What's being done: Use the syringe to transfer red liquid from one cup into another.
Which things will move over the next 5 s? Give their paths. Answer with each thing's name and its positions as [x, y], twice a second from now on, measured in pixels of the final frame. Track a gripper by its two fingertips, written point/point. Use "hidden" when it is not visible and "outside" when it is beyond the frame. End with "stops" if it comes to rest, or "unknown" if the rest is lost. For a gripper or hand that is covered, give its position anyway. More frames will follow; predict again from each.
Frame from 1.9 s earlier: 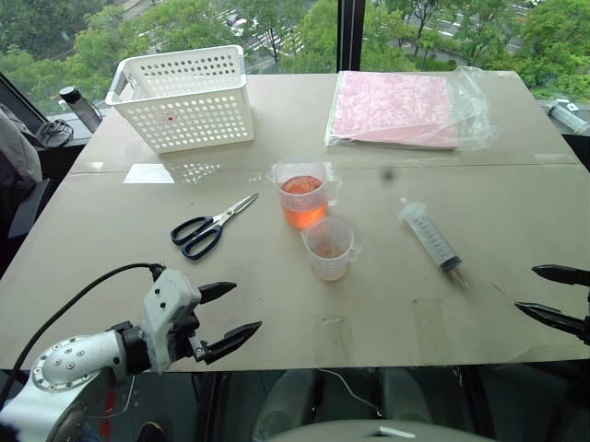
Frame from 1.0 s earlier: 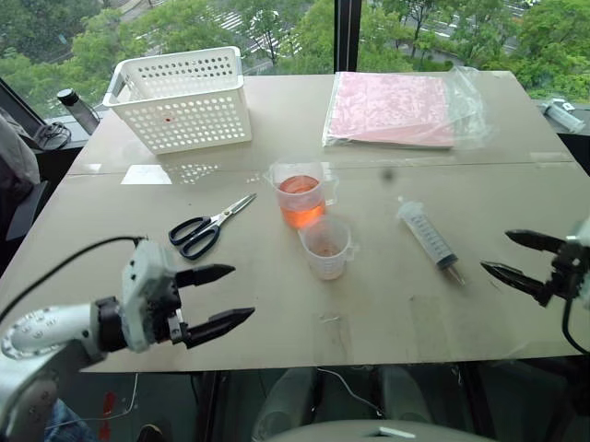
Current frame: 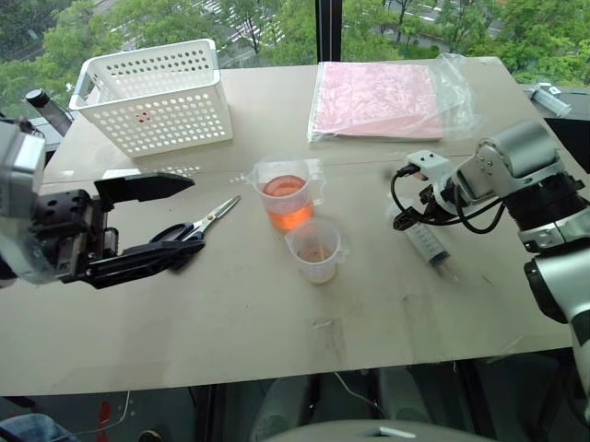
clear plastic syringe: [421, 234] [422, 229] [381, 134] [285, 48] [251, 82] [240, 111] [246, 132] [252, 153] [256, 154] [256, 152] [259, 148]
left gripper: [195, 182]/[206, 243] [222, 187]/[227, 250] [210, 105]/[230, 137] [195, 0]/[215, 0] [204, 22]/[225, 45] [198, 46]/[218, 71] [209, 64]/[229, 91] [219, 83]/[239, 110] [244, 102]/[249, 108] [244, 102]/[249, 108] [246, 96]/[252, 102]
right gripper: [406, 215]/[394, 226] [411, 212]/[398, 223] [377, 124]/[361, 133] [289, 12]/[257, 30] [257, 62]/[227, 82] [244, 91]/[215, 112] [249, 112]/[224, 133] [254, 134]/[232, 154] [259, 136]/[237, 156] [260, 135]/[238, 154] [263, 131]/[241, 151]

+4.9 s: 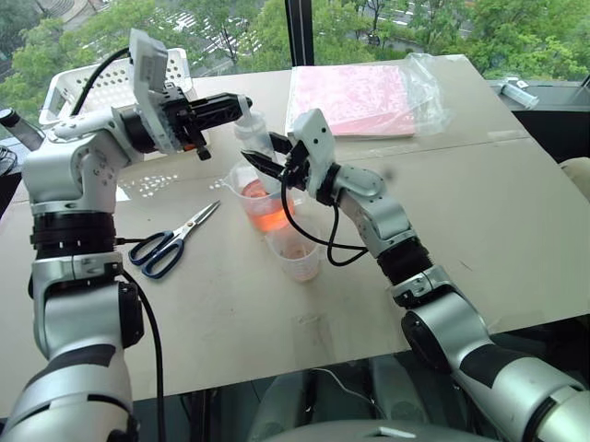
clear plastic syringe: [259, 149] [259, 145] [260, 143] [260, 142] [254, 139] [243, 142] [239, 132] [241, 114] [247, 107] [271, 119] [291, 157]
left gripper: [246, 98]/[252, 103] [246, 91]/[251, 97] [246, 86]/[250, 92] [245, 82]/[250, 87] [236, 75]/[246, 85] [216, 83]/[228, 98] [200, 85]/[212, 99] [190, 89]/[201, 100] [193, 95]/[202, 104] [210, 85]/[215, 94] [228, 75]/[227, 87]
right gripper: [263, 132]/[241, 152] [264, 130]/[242, 148] [265, 130]/[243, 149] [266, 131]/[245, 149] [261, 130]/[239, 150] [251, 134]/[229, 155] [247, 124]/[224, 146] [247, 102]/[221, 122] [253, 92]/[224, 113] [277, 106]/[248, 129] [296, 142]/[268, 166]

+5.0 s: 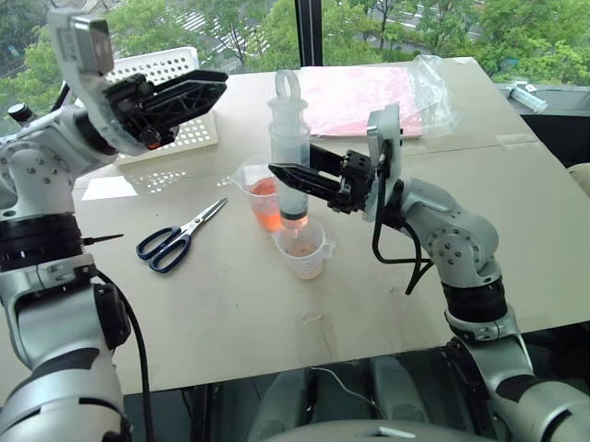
clear plastic syringe: [291, 157] [294, 170] [293, 175] [294, 178] [297, 181] [299, 188] [299, 191] [299, 190] [299, 192] [299, 194] [308, 187]
left gripper: [228, 75]/[227, 87] [264, 86]/[260, 106] [280, 103]/[273, 124] [292, 113]/[287, 127] [299, 118]/[297, 126] [303, 130]/[302, 136] [305, 137]/[304, 142] [305, 136]/[304, 142] [306, 141]/[305, 146] [306, 145]/[305, 151] [301, 142]/[301, 157]
right gripper: [296, 142]/[268, 166] [298, 156]/[273, 182] [298, 161]/[273, 187] [299, 163]/[274, 190] [301, 167]/[277, 194] [303, 174]/[280, 201] [304, 177]/[281, 202] [303, 175]/[280, 201] [304, 175]/[281, 202] [304, 176]/[281, 203] [311, 167]/[289, 193]

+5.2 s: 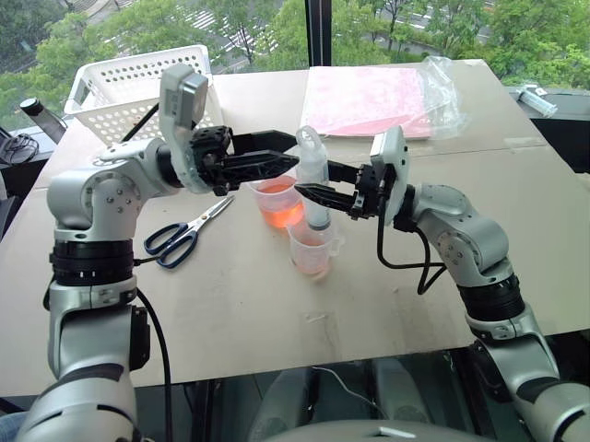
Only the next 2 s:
clear plastic syringe: [313, 181] [301, 173] [379, 109] [452, 212] [448, 237]
left gripper: [298, 140]/[300, 160] [291, 123]/[290, 144] [245, 120]/[244, 133] [218, 206]/[228, 222] [251, 233]/[263, 250]
right gripper: [316, 160]/[294, 186] [306, 153]/[279, 175] [387, 87]/[357, 99] [445, 193]/[429, 206] [454, 192]/[422, 206]

